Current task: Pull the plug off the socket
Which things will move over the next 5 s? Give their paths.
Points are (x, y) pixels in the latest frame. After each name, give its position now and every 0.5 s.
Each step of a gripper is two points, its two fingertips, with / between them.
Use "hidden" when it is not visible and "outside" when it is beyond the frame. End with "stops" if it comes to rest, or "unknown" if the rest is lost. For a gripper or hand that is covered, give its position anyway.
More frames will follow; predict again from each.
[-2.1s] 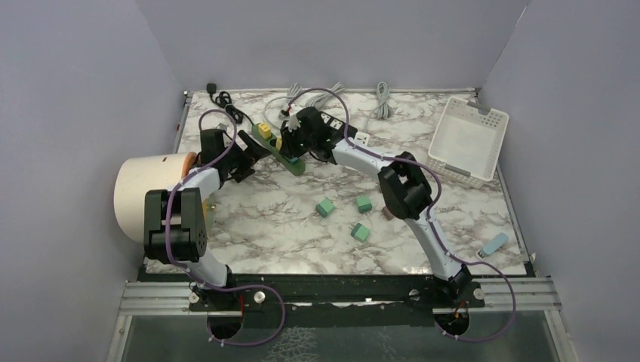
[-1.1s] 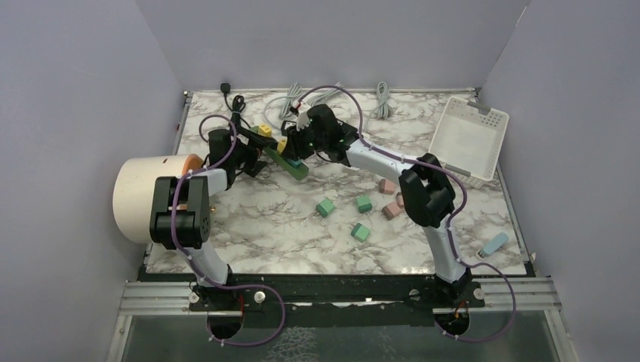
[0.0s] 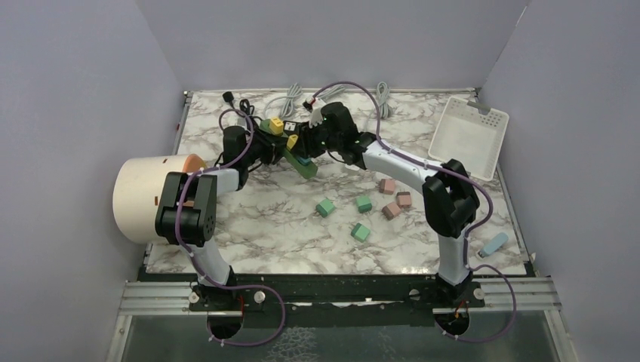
green power strip: (289, 150) (288, 149) (293, 148) (282, 150) (275, 151) (272, 152) stops
teal cube plug: (304, 159) (304, 158) (310, 157) (300, 178) (293, 200) (291, 209) stops
yellow cube plug: (293, 142) (291, 141) (299, 141) (290, 145) (284, 146) (282, 146) (281, 148) (281, 149) (279, 147) (283, 145) (292, 143)
yellow cube plug: (276, 125) (275, 125) (279, 124) (268, 126) (262, 127) stops
robot's left gripper: (288, 147)/(290, 140) (286, 146)/(289, 139) (291, 146)/(293, 139) (270, 157)/(273, 150) (269, 147)/(273, 140) (268, 150)/(272, 143) (269, 151)/(274, 144) (271, 148)/(275, 142) (270, 147)/(274, 141) (274, 142)/(278, 137) (279, 132)/(283, 127)
robot's right gripper: (293, 149)/(299, 147) (292, 149)/(298, 146) (300, 148)/(305, 145) (294, 132)/(298, 128) (280, 200)/(283, 196) (276, 209)/(282, 203) (283, 149)/(294, 139) (278, 148)/(288, 141) (278, 147)/(282, 144) (286, 138)/(290, 136) (287, 133)/(292, 129)

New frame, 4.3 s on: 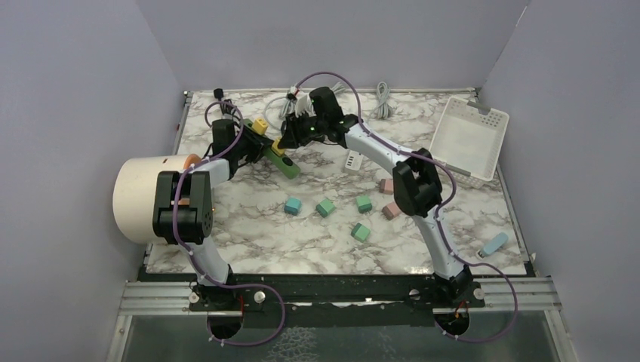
green power strip: (271, 149) (270, 150) (269, 150) (267, 151) (269, 144) (272, 137) (276, 138) (278, 138) (278, 138) (280, 138) (284, 140)
yellow cube plug: (278, 146) (288, 144) (298, 142) (309, 151) (316, 171) stops
yellow cube plug: (259, 125) (259, 125) (258, 126) (257, 125) (260, 119) (266, 114) (272, 115) (275, 118) (276, 118) (279, 118) (284, 120)
robot's left gripper: (270, 147)/(274, 142) (278, 133)/(281, 127) (271, 146)/(275, 140) (265, 147)/(270, 141) (268, 141)/(272, 136) (271, 136)/(276, 132) (280, 136)/(286, 133) stops
robot's right gripper: (280, 145)/(284, 143) (291, 131)/(294, 128) (291, 112)/(294, 109) (310, 149)/(313, 147) (311, 173)/(321, 171) (300, 122)/(313, 115) (267, 118)/(279, 110) (271, 113)/(282, 107) (270, 117)/(274, 115) (269, 120)/(275, 116) (280, 118)/(285, 116)

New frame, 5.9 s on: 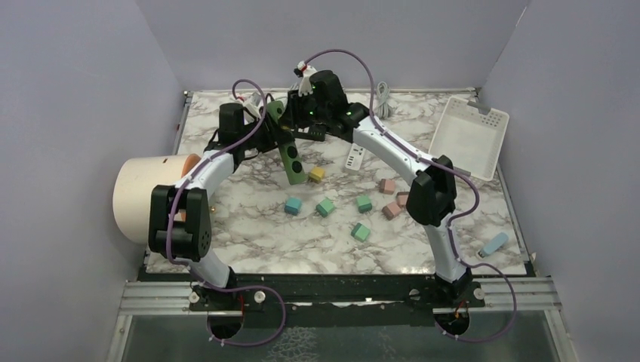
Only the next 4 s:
green power strip: (286, 142) (266, 136) (260, 132) (255, 129) (252, 134) (247, 144) stops
yellow cube plug: (287, 122) (297, 132) (309, 158) (307, 178) stops
robot's left gripper: (286, 140)/(291, 137) (268, 134)/(273, 130) (255, 129)/(261, 124) (246, 130)/(262, 118) (230, 135)/(252, 122) (239, 123)/(263, 112) (243, 110)/(272, 111) (248, 129)/(277, 139) (245, 125)/(274, 137)
robot's right gripper: (281, 121)/(288, 119) (289, 127)/(295, 125) (302, 165)/(306, 163) (298, 179)/(305, 177) (296, 166)/(309, 159) (308, 137)/(331, 125) (341, 142)/(368, 136) (365, 152)/(394, 149) (369, 150)/(399, 147)

